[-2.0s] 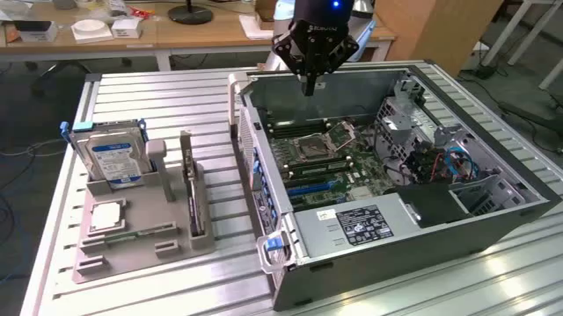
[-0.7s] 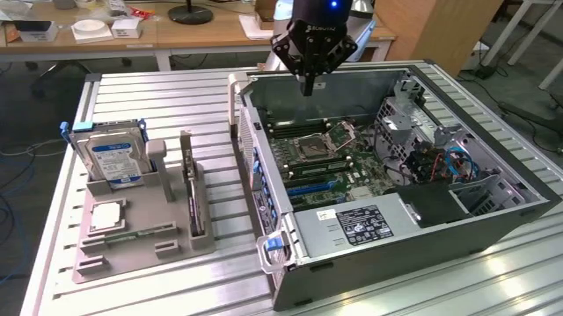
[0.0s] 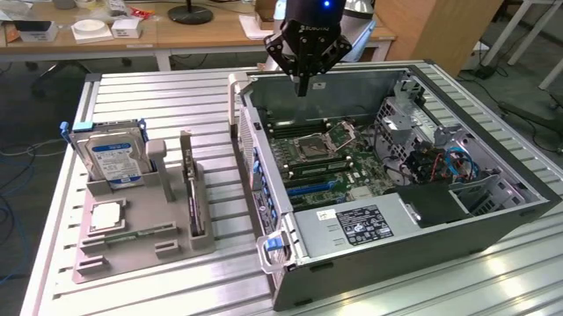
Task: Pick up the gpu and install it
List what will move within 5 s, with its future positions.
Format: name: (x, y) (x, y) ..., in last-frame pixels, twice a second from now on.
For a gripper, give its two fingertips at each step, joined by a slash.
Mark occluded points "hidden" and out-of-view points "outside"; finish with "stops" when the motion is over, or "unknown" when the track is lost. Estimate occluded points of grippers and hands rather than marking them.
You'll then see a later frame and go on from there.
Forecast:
gripper: (299, 96)/(299, 96) (295, 96)/(295, 96) (291, 97)/(291, 97) (287, 97)/(287, 97) (284, 97)/(284, 97) (280, 98)/(280, 98) (276, 98)/(276, 98) (273, 98)/(273, 98) (270, 99)/(270, 99) (267, 99)/(267, 99) (264, 99)/(264, 99)

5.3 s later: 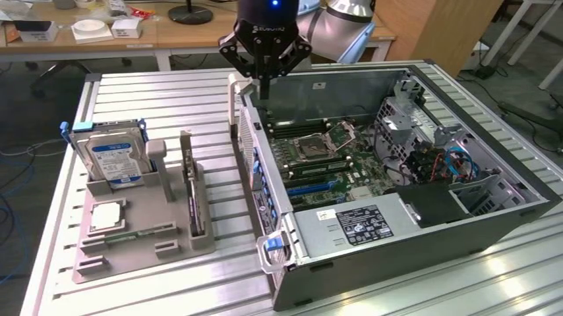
gripper: (262, 99)/(262, 99) (259, 99)/(259, 99) (257, 100)/(257, 100) (253, 100)/(253, 100) (249, 100)/(249, 100) (245, 101)/(244, 101) (241, 101)/(241, 101) (238, 101)/(238, 101) (235, 102)/(235, 102) (231, 102)/(231, 102) (227, 102)/(227, 102)

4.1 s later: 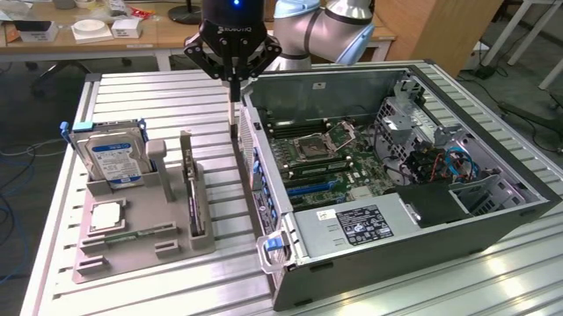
gripper: (234, 102)/(234, 102) (230, 102)/(230, 102) (227, 102)/(226, 102) (223, 103)/(223, 103) (219, 103)/(219, 103) (215, 104)/(215, 104) (211, 104)/(211, 104) (206, 104)/(206, 104) (200, 105)/(200, 105) (194, 106)/(194, 106) (189, 106)/(189, 106)

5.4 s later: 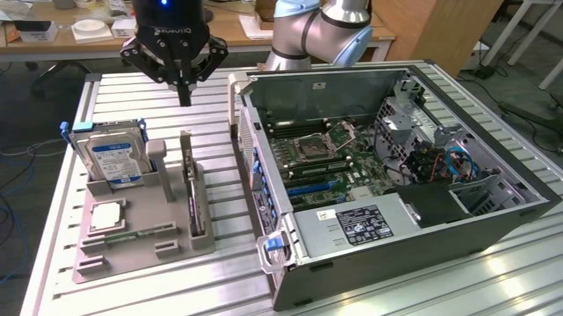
gripper: (186, 106)/(186, 106) (182, 107)/(182, 107) (182, 107)/(182, 107) (182, 107)/(182, 107) (183, 107)/(181, 107) (191, 106)/(173, 107) (197, 105)/(166, 107) (196, 106)/(166, 109) (196, 107)/(166, 110) stops

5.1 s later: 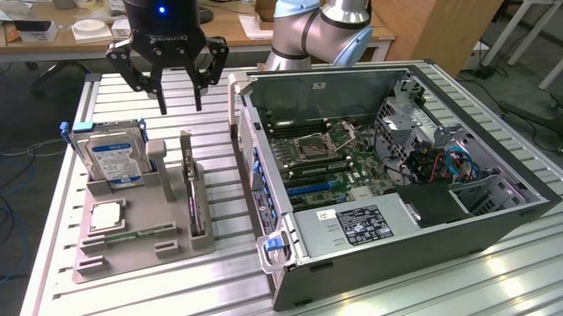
gripper: (197, 111)/(166, 114) (197, 113)/(167, 117) (198, 115)/(167, 119) (198, 117)/(167, 121) (198, 120)/(167, 124) (199, 123)/(167, 126) (199, 125)/(168, 129) (199, 127)/(168, 131) (200, 130)/(168, 134) (200, 132)/(169, 136) (200, 134)/(169, 138)

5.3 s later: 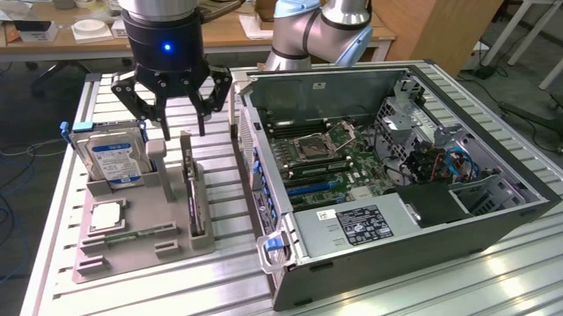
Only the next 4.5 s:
gripper: (200, 136)/(170, 140) (200, 137)/(170, 141) (201, 139)/(170, 143) (201, 140)/(171, 144) (201, 142)/(171, 146) (202, 145)/(172, 149) (202, 147)/(172, 151) (202, 149)/(173, 153) stops

